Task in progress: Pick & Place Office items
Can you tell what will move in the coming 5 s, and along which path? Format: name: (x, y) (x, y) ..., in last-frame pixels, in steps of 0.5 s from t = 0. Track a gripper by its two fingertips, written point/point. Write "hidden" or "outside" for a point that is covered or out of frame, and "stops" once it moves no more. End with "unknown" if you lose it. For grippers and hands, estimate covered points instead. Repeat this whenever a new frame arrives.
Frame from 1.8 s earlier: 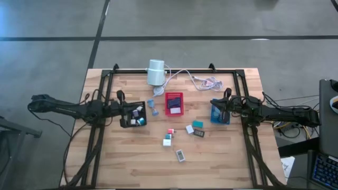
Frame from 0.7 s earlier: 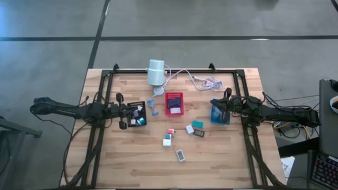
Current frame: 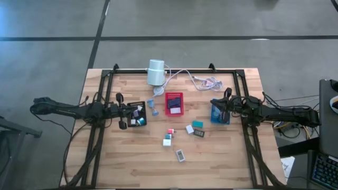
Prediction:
robot's right gripper: (210, 101)/(210, 101) (211, 99)/(211, 99) (194, 96)/(194, 96) (168, 103)/(168, 101) (153, 115)/(155, 107) (154, 113)/(158, 104) (151, 115)/(156, 107) (150, 116)/(155, 107) (152, 115)/(155, 108) stops

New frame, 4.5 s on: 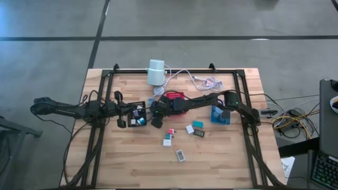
robot's left gripper: (136, 106)/(136, 106) (136, 106)/(136, 106) (136, 106)/(136, 106) (137, 104)/(137, 104) (142, 103)/(142, 103) (155, 104)/(154, 105) (155, 102)/(153, 105) (154, 105)/(148, 108) (155, 107)/(150, 110) (160, 108)/(155, 112) (154, 104)/(150, 108)
robot's right gripper: (154, 114)/(155, 111) (153, 112)/(153, 110) (147, 120)/(147, 119) (176, 114)/(176, 114) (197, 112)/(197, 112) stops

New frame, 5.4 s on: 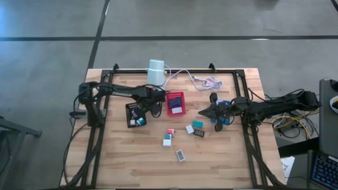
robot's left gripper: (152, 103)/(148, 107) (152, 102)/(148, 105) (153, 103)/(153, 103) (153, 101)/(152, 103) (151, 98)/(150, 107) (150, 97)/(149, 106) (151, 100)/(149, 106) (151, 102)/(150, 106) (151, 100)/(150, 105) (149, 103)/(148, 107) (144, 112)/(143, 117)

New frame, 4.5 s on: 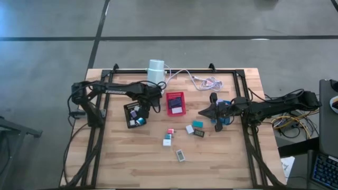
blue hourglass: hidden (146, 118) (148, 123) (151, 128) (154, 130) (157, 131) (160, 131) stops
robot's left gripper: (149, 103)/(148, 107) (144, 112)/(143, 117) (141, 124)/(140, 129) (146, 126)/(144, 131) (148, 128)/(146, 133) (152, 127)/(150, 132) (155, 127)/(153, 132) (155, 126)/(153, 131) (155, 126)/(153, 131) (158, 121)/(154, 130) (154, 119)/(150, 129)
robot's right gripper: (198, 113)/(198, 113) (198, 113)/(198, 113) (187, 122)/(187, 122) (175, 136)/(173, 131) (169, 136)/(167, 124) (168, 136)/(167, 124) (166, 137)/(164, 125) stops

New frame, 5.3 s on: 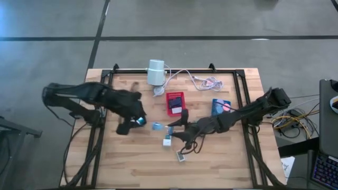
blue hourglass: (163, 128) (177, 125) (188, 125) (192, 126) (193, 116) (202, 108) (213, 109) (218, 114) (218, 118) stops
robot's left gripper: (146, 114)/(142, 125) (142, 114)/(141, 118) (141, 116)/(141, 116) (137, 112)/(137, 112) stops
robot's right gripper: (169, 133)/(168, 126) (184, 131)/(183, 123) (197, 129)/(196, 120) (201, 131)/(200, 123) (200, 124)/(199, 116) (208, 111)/(209, 104) (213, 114)/(214, 107) (216, 118)/(218, 112) (218, 122)/(220, 116) stops

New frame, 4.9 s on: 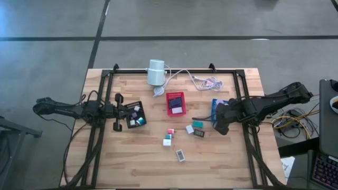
robot's right gripper: (218, 121)/(221, 115) (217, 120)/(220, 115) (216, 119)/(219, 114) (215, 121)/(219, 116) (213, 122)/(218, 115) (215, 119)/(219, 112) (211, 112)/(212, 105) (215, 111)/(215, 109) (224, 113)/(224, 113) (222, 117)/(222, 117) (220, 120)/(220, 120)

